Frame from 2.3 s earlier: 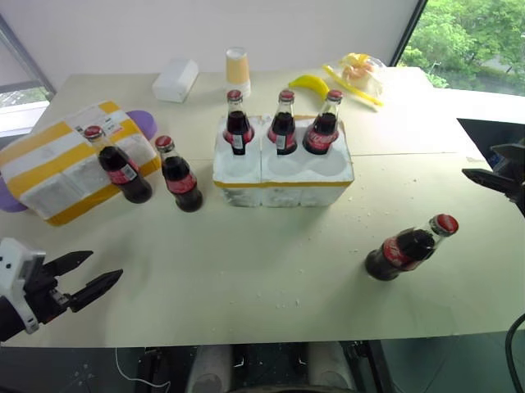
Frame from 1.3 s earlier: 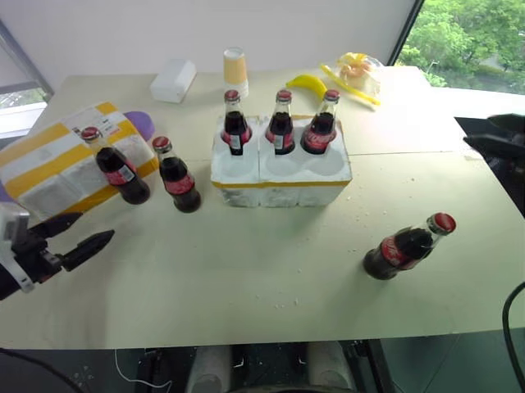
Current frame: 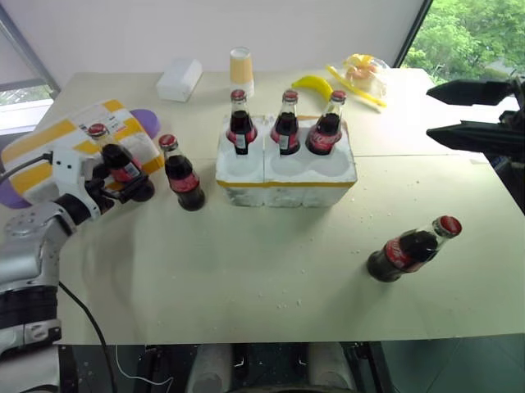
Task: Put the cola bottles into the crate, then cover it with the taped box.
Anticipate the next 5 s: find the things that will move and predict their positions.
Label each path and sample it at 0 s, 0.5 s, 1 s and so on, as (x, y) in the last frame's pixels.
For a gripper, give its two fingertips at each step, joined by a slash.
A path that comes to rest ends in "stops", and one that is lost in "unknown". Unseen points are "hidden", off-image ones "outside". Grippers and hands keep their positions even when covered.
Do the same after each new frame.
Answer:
glass cola bottle: (122, 166) (125, 166) (124, 172) (114, 144) (192, 87) (286, 76) (310, 104) (305, 128) (296, 145) (290, 155) (290, 155)
left gripper: (121, 160)/(148, 174) (130, 158)/(152, 170) (132, 166)/(151, 180) (129, 145)/(150, 172) (207, 93)/(226, 128) (298, 83)/(312, 112) (318, 110)/(331, 130) (312, 132)/(323, 149) (303, 136)/(319, 154) (259, 113)/(286, 138) (173, 169)/(196, 198)
right gripper: (426, 93)/(426, 133) (429, 94)/(425, 131) (428, 96)/(422, 133) (425, 100)/(417, 136) (421, 106)/(411, 140) (422, 110)/(409, 142) (424, 111)/(410, 142) (422, 115)/(407, 147) (414, 122)/(401, 155) (403, 129)/(396, 165) (393, 127)/(389, 164)

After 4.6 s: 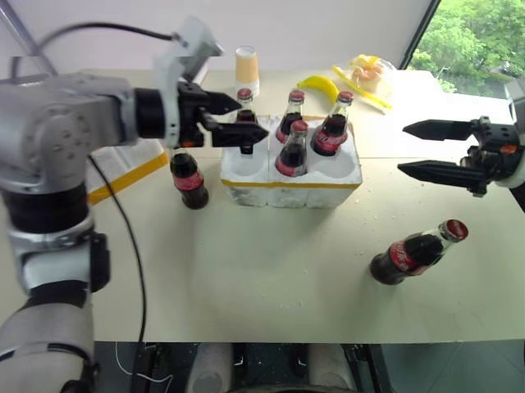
glass cola bottle: (183, 175) (183, 175) (183, 175) (184, 173) (186, 171) (212, 142) (241, 116) (241, 130) (241, 145) (241, 153) (241, 153)
left gripper: (242, 106)/(269, 133) (156, 185)/(178, 214) (157, 166)/(185, 185) (172, 168)/(195, 185) (187, 171)/(206, 184) (221, 147)/(234, 163) (253, 124)/(262, 143) (240, 124)/(250, 147) (227, 124)/(238, 151) (204, 124)/(211, 157) (238, 179)/(241, 216)
right gripper: (402, 129)/(397, 166) (390, 126)/(387, 163) (386, 125)/(382, 161) (388, 126)/(383, 161) (390, 128)/(384, 161) (389, 127)/(381, 160) (388, 132)/(379, 163) (395, 128)/(384, 159) (401, 124)/(389, 155) (450, 116)/(432, 150) (517, 174)/(492, 206)

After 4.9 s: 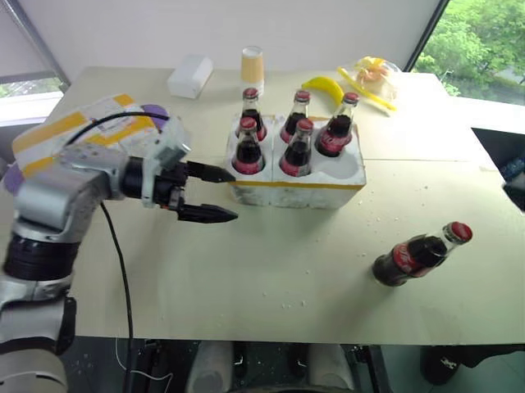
glass cola bottle: (411, 251) (411, 251) (411, 251) (426, 216) (442, 180) (401, 139) (355, 133) (337, 151) (331, 157) stops
left gripper: (235, 179)/(239, 216) (249, 177)/(250, 214) (252, 176)/(253, 214) (254, 176)/(256, 215) (255, 175)/(258, 216) (253, 172)/(259, 214) (246, 169)/(254, 210) (240, 169)/(251, 210) (180, 154)/(203, 192) (121, 138)/(157, 173) outside
right gripper: (523, 151)/(503, 187) (484, 264)/(450, 282) (432, 257)/(400, 273) (430, 216)/(400, 232) (428, 175)/(400, 190) (395, 136)/(364, 151) (355, 133)/(327, 148) (335, 142)/(312, 161) (351, 130)/(331, 159) (379, 112)/(363, 148) (399, 102)/(383, 139)

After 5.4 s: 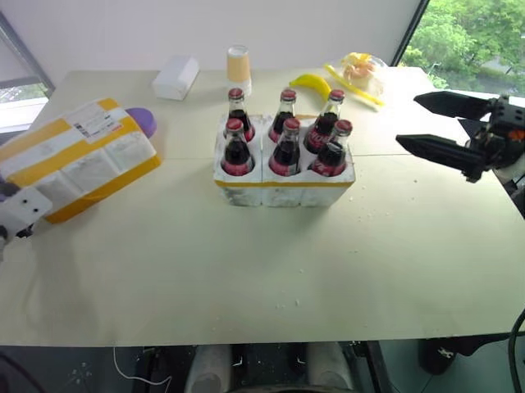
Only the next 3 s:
white foam box with yellow tape and purple handles: (81, 159) (79, 157) (79, 148) (86, 79) (138, 23) (220, 66) (302, 109)
left gripper: (15, 185)/(37, 209) (14, 174)/(28, 193) (14, 169)/(22, 181) (6, 98)/(13, 111) (29, 30)/(37, 45) (115, 60)/(121, 75) (201, 89)/(205, 105)
right gripper: (413, 98)/(395, 138) (435, 91)/(414, 130) (443, 95)/(420, 132) (442, 107)/(418, 142) (439, 117)/(414, 150) (438, 117)/(412, 148) (437, 117)/(411, 147)

